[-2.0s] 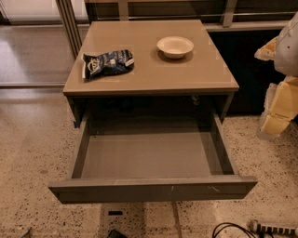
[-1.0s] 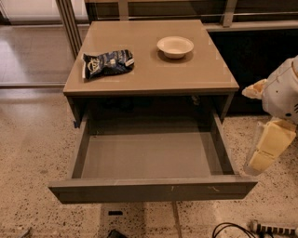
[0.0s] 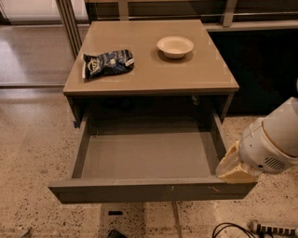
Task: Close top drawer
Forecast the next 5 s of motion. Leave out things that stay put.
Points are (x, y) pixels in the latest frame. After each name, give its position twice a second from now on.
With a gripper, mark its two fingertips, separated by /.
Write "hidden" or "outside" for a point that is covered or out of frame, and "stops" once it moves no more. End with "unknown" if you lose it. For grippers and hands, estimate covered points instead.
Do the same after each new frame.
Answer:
grey top drawer: (151, 148) (151, 148) (151, 148) (151, 148) (151, 148) (151, 148) (151, 148) (151, 148) (151, 148) (151, 146) (151, 140)
robot gripper with yellow fingers: (217, 171)/(218, 176) (223, 167)/(224, 172) (229, 163)/(230, 168) (231, 168)/(232, 173) (228, 188)/(230, 194) (213, 207)/(214, 213) (182, 216)/(183, 221) (180, 209)/(181, 214) (172, 193)/(173, 198) (171, 189)/(173, 193) (170, 174)/(171, 179)

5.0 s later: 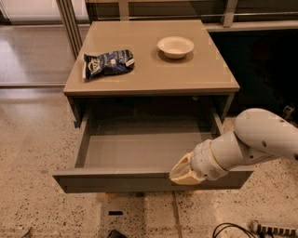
grey top drawer: (151, 140) (151, 139) (151, 139) (151, 138) (151, 135) (151, 132) (151, 131) (151, 129) (151, 127) (151, 125) (151, 123)
robot gripper with yellow fingers: (170, 174)/(171, 179) (169, 165)/(169, 169) (168, 175)/(169, 180) (168, 185)/(169, 189) (167, 181)/(168, 185) (167, 177)/(168, 182) (167, 176)/(168, 180) (164, 170)/(165, 174) (162, 164)/(162, 168) (161, 162)/(162, 166) (160, 159)/(161, 163)

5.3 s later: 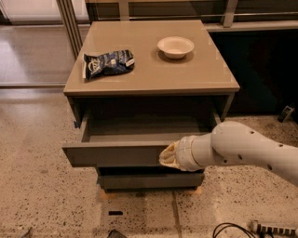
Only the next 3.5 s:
grey top drawer: (150, 122) (150, 116) (150, 111) (150, 111) (150, 107) (150, 103) stops
robot gripper with yellow fingers: (160, 158)/(160, 162) (163, 150)/(163, 154) (166, 142)/(166, 146) (163, 139)/(163, 143) (163, 130)/(163, 134) (163, 122)/(164, 126) (162, 125)/(162, 129) (160, 128)/(161, 132)

